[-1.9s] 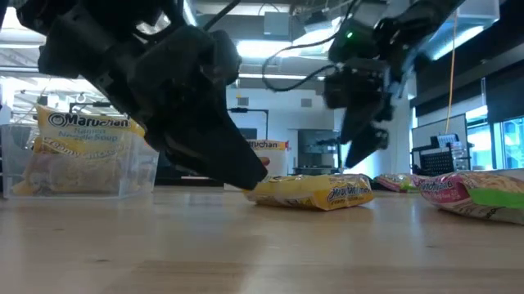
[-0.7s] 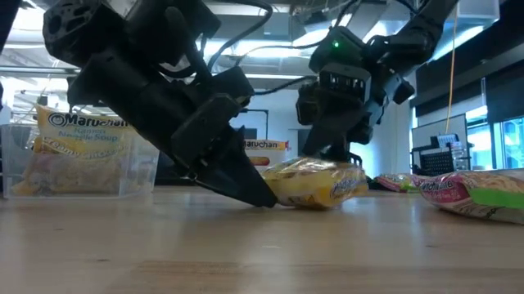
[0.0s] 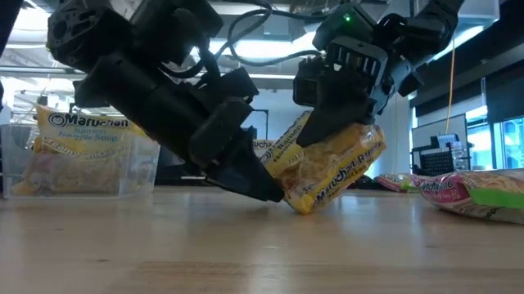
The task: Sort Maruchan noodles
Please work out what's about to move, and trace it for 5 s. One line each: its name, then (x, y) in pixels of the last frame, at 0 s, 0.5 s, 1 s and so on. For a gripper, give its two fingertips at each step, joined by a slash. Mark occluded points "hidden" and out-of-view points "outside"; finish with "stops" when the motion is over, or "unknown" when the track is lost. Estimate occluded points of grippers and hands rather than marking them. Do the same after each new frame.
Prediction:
yellow creamy chicken ramen packet: (321, 161) (319, 155) (299, 135) (280, 116) (265, 99) (239, 125) (208, 154) (208, 154) (208, 154) (216, 146) (236, 114)
robot's left gripper: (270, 197)/(282, 198) (256, 169)/(261, 160) (255, 82)/(257, 57) (255, 104)/(257, 76) (252, 105)/(254, 86) (242, 100)/(242, 85) (232, 97)/(231, 83) (233, 97)/(231, 82) (235, 94)/(233, 80) (235, 92)/(233, 78) (241, 74)/(236, 49)
robot's right gripper: (298, 144)/(297, 172) (297, 152)/(295, 162) (277, 139)/(275, 144) (253, 102)/(252, 109) (248, 90)/(246, 99) (304, 77)/(292, 96) (319, 69)/(308, 88) (276, 144)/(271, 160) (208, 158)/(222, 168) (208, 165)/(212, 166) (243, 122)/(243, 124)

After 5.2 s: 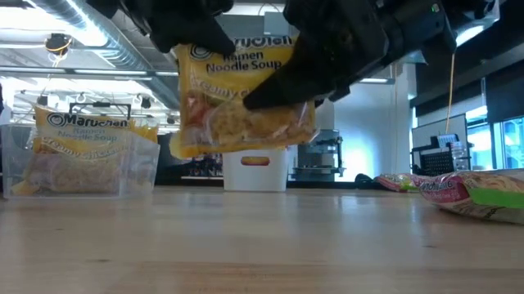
yellow creamy chicken ramen packet: (245, 96) (241, 95) (232, 88) (139, 67) (78, 117) (76, 131) (74, 145) stops
robot's left gripper: (240, 81)/(234, 52) (240, 95)/(236, 73) (234, 85)/(232, 71) (150, 62)/(147, 50) (93, 104)/(88, 98) (82, 144)/(75, 140) (85, 125)/(76, 118) outside (259, 89)/(260, 62) (100, 75)/(103, 70) (56, 91)/(56, 91)
robot's right gripper: (245, 106)/(245, 110) (239, 98)/(240, 103) (263, 93)/(261, 104) (341, 96)/(329, 104) (344, 107)/(331, 116) (339, 100)/(327, 111) (337, 95)/(324, 107) (343, 73)/(325, 92) (454, 85)/(411, 111) (435, 92)/(399, 109) (431, 96)/(397, 112)

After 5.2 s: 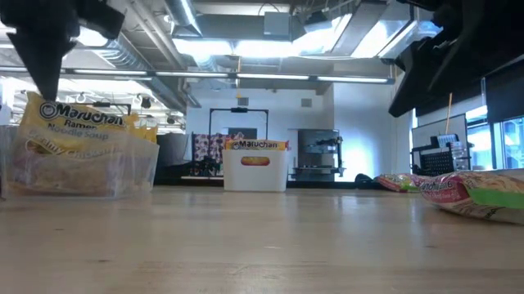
pink lime chili shrimp ramen packet: (486, 197) (486, 197) (486, 197) (487, 197) (477, 196) (430, 194) (426, 191) (421, 190) (382, 191) stops
pink lime chili shrimp ramen packet: hidden hidden hidden hidden hidden (520, 191) (519, 192) (512, 192) (504, 191) stops
robot's left gripper: (50, 99)/(50, 99) (53, 97)/(53, 97) outside (388, 105)/(388, 105) (460, 185)/(460, 185) (517, 199)/(517, 199) (372, 129)/(372, 129) (384, 181)/(384, 181) (369, 96)/(369, 96) (329, 192)/(329, 192) (332, 200)/(332, 200)
robot's right gripper: (431, 96)/(397, 112) (429, 96)/(396, 112) outside/(502, 109) outside outside/(517, 180) (413, 160)/(398, 138) outside/(499, 129) (460, 183)/(435, 166) (478, 110)/(444, 117) (442, 141)/(439, 175) (411, 172)/(416, 212)

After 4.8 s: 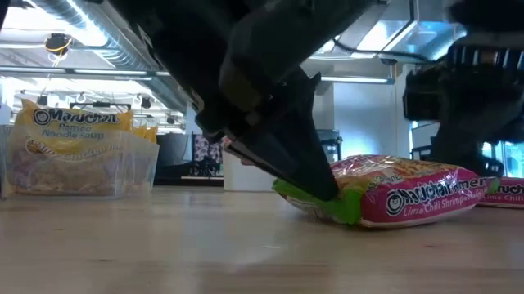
pink lime chili shrimp ramen packet: (382, 191) (376, 194) (391, 174) (393, 150) (387, 124) (381, 97) (373, 74) (361, 65) hidden hidden hidden
robot's left gripper: (332, 195)/(332, 195) (333, 212)/(333, 212) (351, 202)/(351, 202) (328, 87)/(328, 87) (328, 19)/outside (347, 52)/outside (352, 77)/(389, 24) (360, 75)/(378, 50) outside outside outside
robot's right gripper: (426, 164)/(428, 202) (396, 155)/(398, 205) (371, 145)/(369, 195) (382, 145)/(376, 159) (391, 115)/(379, 128) (377, 90)/(365, 104) (373, 73)/(358, 91) (376, 66)/(355, 92) (508, 11)/(422, 71) (469, 32)/(408, 79) (443, 38)/(398, 81)

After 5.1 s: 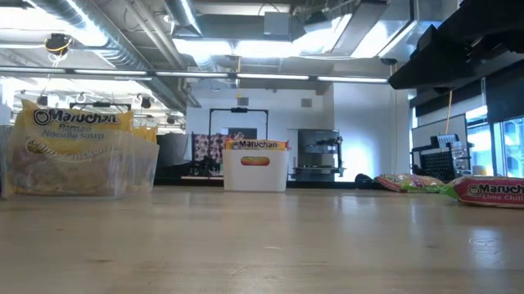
pink lime chili shrimp ramen packet: hidden hidden hidden hidden hidden (0, 90) (0, 110) (0, 127) (0, 127) (0, 127) (2, 131)
robot's right gripper: (442, 38)/(398, 82) (438, 23)/(396, 74) (438, 23)/(396, 74) (440, 22)/(397, 74) (450, 18)/(402, 74) (457, 23)/(401, 83) (462, 9)/(401, 74) (461, 9)/(401, 75) (435, 17)/(389, 75) (402, 35)/(367, 81) (404, 35)/(368, 81)

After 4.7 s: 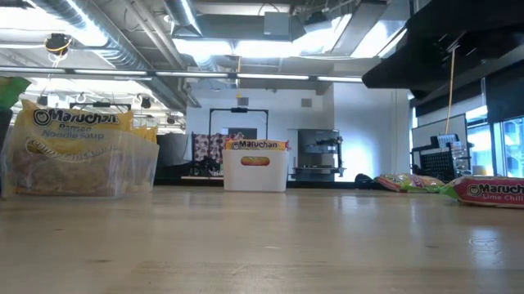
pink lime chili shrimp ramen packet: (504, 191) (504, 191) (504, 191) (504, 191) (504, 191) (504, 191) (504, 191) (483, 191) (435, 192) (409, 193) (409, 193)
robot's left gripper: outside outside outside outside (287, 61)/(303, 28) (326, 117)/(346, 105) (323, 114)/(341, 104) (325, 111)/(345, 99) (326, 111)/(346, 97) (356, 112)/(387, 93) (371, 178)/(409, 176)
robot's right gripper: (404, 35)/(368, 81) (404, 35)/(368, 81) (407, 35)/(370, 81) (386, 44)/(360, 81) (388, 87)/(379, 104) (382, 139)/(392, 137) (471, 164)/(471, 164) (481, 184)/(481, 184) (394, 188)/(394, 189) (373, 135)/(373, 136) (359, 155)/(361, 177)

